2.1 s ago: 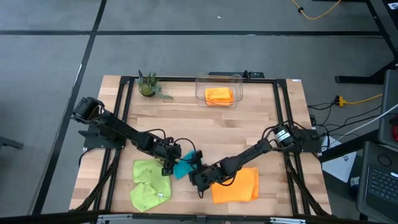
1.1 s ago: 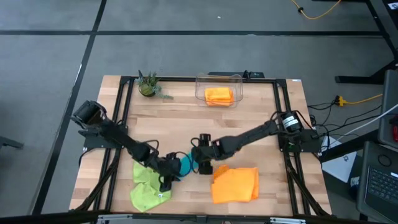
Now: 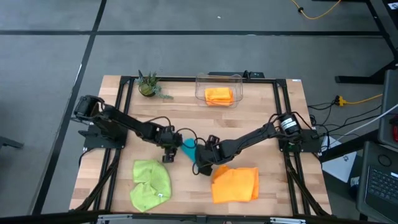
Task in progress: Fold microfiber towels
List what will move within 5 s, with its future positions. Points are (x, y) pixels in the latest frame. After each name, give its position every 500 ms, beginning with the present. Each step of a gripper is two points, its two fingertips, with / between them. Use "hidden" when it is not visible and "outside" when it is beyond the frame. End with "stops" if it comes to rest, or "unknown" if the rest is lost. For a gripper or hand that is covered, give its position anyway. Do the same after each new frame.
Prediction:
teal microfiber towel: (192, 151) (195, 151) (196, 151) (196, 152) (196, 153) (197, 153) (199, 153) (201, 154) (202, 154) (203, 153) (209, 132)
robot's left gripper: (177, 147)/(177, 150) (183, 155)/(183, 159) (187, 149)/(186, 152) (188, 138)/(188, 141) (186, 149)/(186, 153) (186, 147)/(186, 151) (189, 153)/(189, 156) (194, 155)/(194, 158) (196, 154)/(196, 158) (195, 155)/(195, 158) (181, 144)/(181, 147)
robot's right gripper: (200, 159)/(204, 149) (207, 151)/(209, 140) (206, 155)/(209, 145) (205, 164)/(209, 153) (210, 156)/(206, 147) (207, 156)/(202, 150) (208, 157)/(201, 152) (207, 158)/(201, 152) (207, 158)/(202, 154) (205, 156)/(204, 156) (209, 133)/(209, 133)

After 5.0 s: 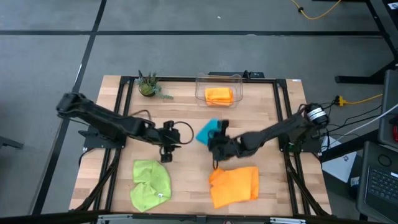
teal microfiber towel: (209, 132) (218, 91) (218, 89) (218, 93) stops
green microfiber towel: (150, 185) (150, 185) (150, 185) (150, 185) (150, 185) (150, 185) (150, 185) (150, 185) (150, 185) (166, 171) (181, 157)
robot's left gripper: (181, 144)/(181, 147) (177, 138)/(177, 142) (175, 135)/(176, 138) (175, 135)/(175, 138) (175, 135)/(175, 138) (175, 135)/(175, 138) (175, 135)/(175, 138) (175, 135)/(175, 139) (173, 142)/(173, 146) (144, 170)/(145, 173) (176, 161)/(176, 163)
robot's right gripper: (209, 133)/(209, 133) (219, 90)/(220, 90) (220, 88)/(221, 87) (214, 98)/(217, 92) (214, 93)/(219, 89) (215, 101)/(219, 98) (217, 91)/(221, 88) (227, 108)/(229, 102) (231, 156)/(232, 149) (219, 157)/(221, 151) (220, 161)/(221, 155)

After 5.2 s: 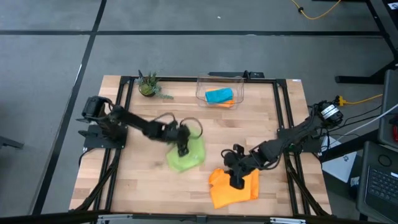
green microfiber towel: (187, 151) (189, 147) (189, 145) (189, 145) (189, 144) (188, 143) (188, 143) (188, 143) (188, 143) (190, 150) (191, 152)
orange microfiber towel: (234, 186) (256, 182) (261, 182) stops
robot's left gripper: (187, 140)/(188, 142) (206, 129)/(207, 132) (199, 129)/(199, 132) (178, 143)/(178, 146) (175, 150)/(176, 154) (175, 152)/(175, 155) (176, 150)/(176, 153) (177, 150)/(177, 153) (177, 148)/(178, 152) (181, 147)/(181, 150) (186, 139)/(185, 143)
robot's right gripper: (224, 173)/(225, 166) (250, 184)/(252, 177) (264, 190)/(266, 183) (211, 167)/(213, 161) (193, 152)/(196, 147) (191, 151)/(194, 146) (189, 148)/(193, 143) (190, 149)/(193, 144) (191, 150)/(191, 150) (207, 169)/(207, 168) (215, 175)/(215, 174)

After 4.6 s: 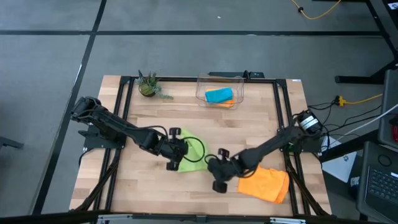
green microfiber towel: (191, 152) (191, 152) (192, 153) (192, 153) (192, 153) (192, 153) (192, 153) (192, 153) (192, 153) (195, 144) (194, 147)
robot's left gripper: (185, 148)/(184, 152) (183, 135)/(182, 140) (182, 128)/(181, 135) (184, 130)/(183, 134) (184, 133)/(184, 133) (184, 133)/(184, 133) (184, 133)/(184, 133) (184, 133)/(184, 133) (184, 133)/(184, 133) (174, 122)/(174, 122) (165, 126)/(165, 126)
robot's right gripper: (210, 171)/(210, 171) (215, 174)/(215, 174) (215, 174)/(215, 174) (215, 174)/(215, 174) (215, 175)/(215, 174) (215, 178)/(216, 175) (213, 179)/(214, 169) (214, 176)/(215, 170) (214, 173)/(214, 173) (218, 151)/(218, 151) (217, 139)/(217, 139)

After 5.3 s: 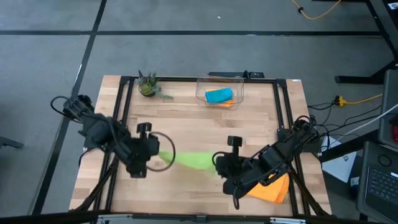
green microfiber towel: (190, 161) (190, 160) (185, 162) (187, 138) (190, 142) (189, 166) (185, 148) (184, 145) (185, 148) stops
robot's left gripper: (158, 152)/(158, 152) (165, 141)/(165, 141) (161, 152)/(161, 152) (168, 116)/(168, 116) (156, 161)/(156, 161) (156, 152)/(156, 152) (152, 125)/(152, 125) (154, 130)/(154, 130) (158, 147)/(158, 147) (157, 156)/(157, 157) (151, 155)/(151, 163)
robot's right gripper: (217, 161)/(217, 161) (213, 157)/(213, 157) (212, 152)/(212, 152) (215, 113)/(215, 113) (220, 156)/(220, 156) (217, 145)/(217, 145) (210, 121)/(210, 121) (208, 126)/(208, 126) (210, 146)/(210, 146) (210, 157)/(210, 155) (212, 162)/(213, 155)

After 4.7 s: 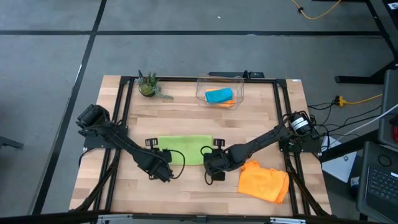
green microfiber towel: (184, 150) (184, 150) (184, 150) (183, 151) (180, 154) (179, 159) (181, 161) stops
robot's left gripper: (156, 155)/(157, 158) (150, 145)/(150, 153) (151, 125)/(153, 132) (162, 138)/(163, 145) (163, 139)/(165, 146) (163, 139)/(165, 146) (163, 142)/(164, 149) (163, 142)/(164, 149) (162, 142)/(163, 149) (163, 142)/(164, 149) (164, 140)/(165, 146)
robot's right gripper: (211, 161)/(211, 156) (215, 156)/(216, 150) (206, 137)/(208, 132) (184, 143)/(188, 139) (175, 146)/(179, 142) (172, 170)/(171, 165) (177, 166)/(174, 163) (202, 162)/(200, 157) (212, 160)/(211, 155) (189, 156)/(190, 151) (174, 153)/(177, 149)

